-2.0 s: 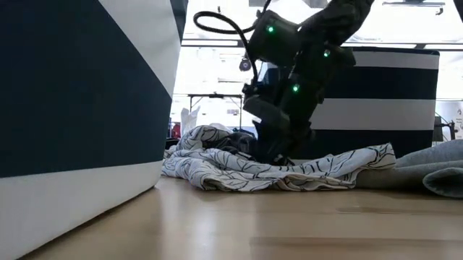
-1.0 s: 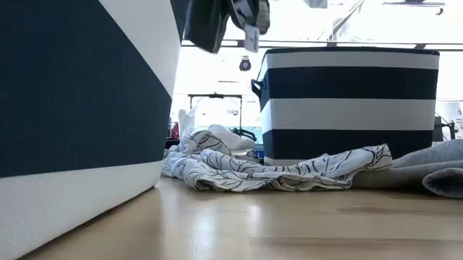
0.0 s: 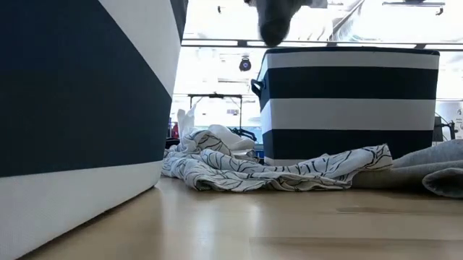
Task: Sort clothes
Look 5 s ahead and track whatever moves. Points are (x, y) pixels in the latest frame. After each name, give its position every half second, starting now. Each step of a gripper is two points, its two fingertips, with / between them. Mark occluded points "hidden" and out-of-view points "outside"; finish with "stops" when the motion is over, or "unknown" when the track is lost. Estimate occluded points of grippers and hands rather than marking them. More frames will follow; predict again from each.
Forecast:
right gripper: outside outside outside outside outside outside outside outside (424, 118)/(454, 94) (419, 146)/(448, 133) (434, 170)/(441, 171)

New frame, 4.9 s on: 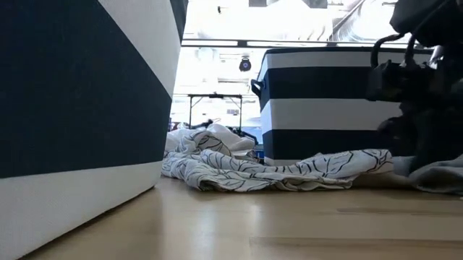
light gray garment: (427, 174) (372, 41) (352, 5) hidden hidden hidden hidden hidden hidden hidden hidden
plain white garment: (208, 142) (208, 142) (208, 142) (208, 142) (208, 142) (208, 142) (208, 142) (210, 144) (229, 80) (273, 14) (339, 49)
right gripper: (414, 173)/(441, 172) (353, 47)/(359, 48) outside outside (326, 69)/(339, 68) (258, 25)/(260, 11) (218, 94)/(218, 78) (217, 137)/(212, 132) outside outside (323, 45)/(327, 40)

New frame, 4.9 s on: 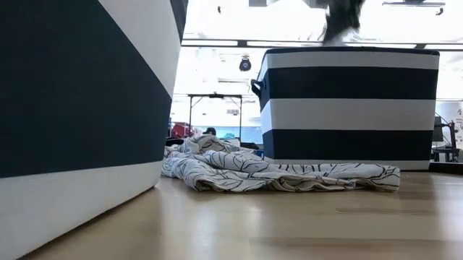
white leaf-patterned garment: (269, 171) (269, 171) (269, 171) (269, 171) (269, 172) (268, 173) (276, 103) (284, 34) (337, 16) (400, 48) (417, 52)
right gripper: (323, 45)/(327, 40) outside outside outside outside (200, 156)/(196, 152) outside outside outside (367, 42)/(372, 43) (357, 72)/(362, 73)

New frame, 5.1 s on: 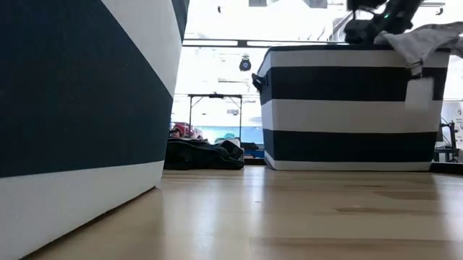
white leaf-patterned garment: (418, 52) (376, 69) (369, 79) hidden hidden hidden hidden hidden hidden hidden hidden
black garment with white tag: (200, 153) (200, 153) (200, 153) (200, 153) (200, 153) (200, 153) (200, 153) (202, 152) (203, 150) (204, 121) (205, 78)
left gripper: outside outside outside outside outside outside (196, 105)/(212, 102) (196, 120)/(208, 118) (196, 134)/(203, 134) (192, 89)/(196, 89) (186, 9)/(190, 9)
right gripper: (354, 79)/(360, 81) (326, 90)/(333, 92) (313, 72)/(326, 75) (310, 94)/(322, 97) (311, 105)/(320, 106) (327, 70)/(327, 68) (343, 35)/(335, 29) (341, 34)/(334, 27) (339, 33)/(333, 26) (335, 30)/(329, 23) (325, 22)/(318, 15)

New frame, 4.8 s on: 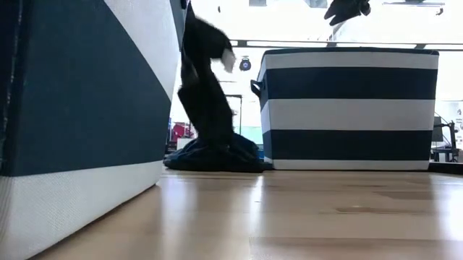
dark navy garment: (216, 153) (216, 153) (216, 153) (216, 153) (216, 153) (216, 153) (216, 153) (216, 153) (216, 153) (216, 154) (211, 119)
left gripper: (186, 9)/(190, 9) outside outside outside outside outside (214, 39)/(221, 27) (212, 111)/(218, 107) (209, 134)/(221, 131) (208, 147)/(217, 146) (198, 80)/(203, 80)
right gripper: (331, 25)/(324, 19) (317, 16)/(309, 10) (294, 33)/(287, 28) (293, 33)/(286, 28) (292, 33)/(285, 28) (291, 33)/(284, 28) (312, 9)/(306, 4) outside outside outside outside

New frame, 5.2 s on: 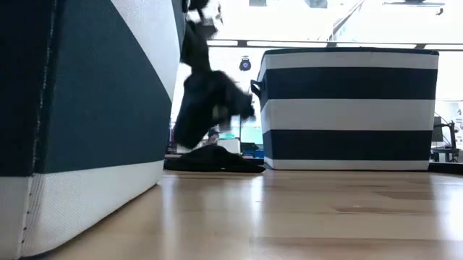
black garment: (212, 161) (212, 161) (212, 161) (212, 161) (212, 161) (212, 161) (212, 161) (212, 161) (212, 162) (207, 136) (203, 116)
left gripper: (192, 30)/(197, 30) outside outside outside outside outside outside (216, 64)/(224, 61) (213, 157)/(226, 156) (203, 111)/(211, 110) (194, 74)/(199, 74)

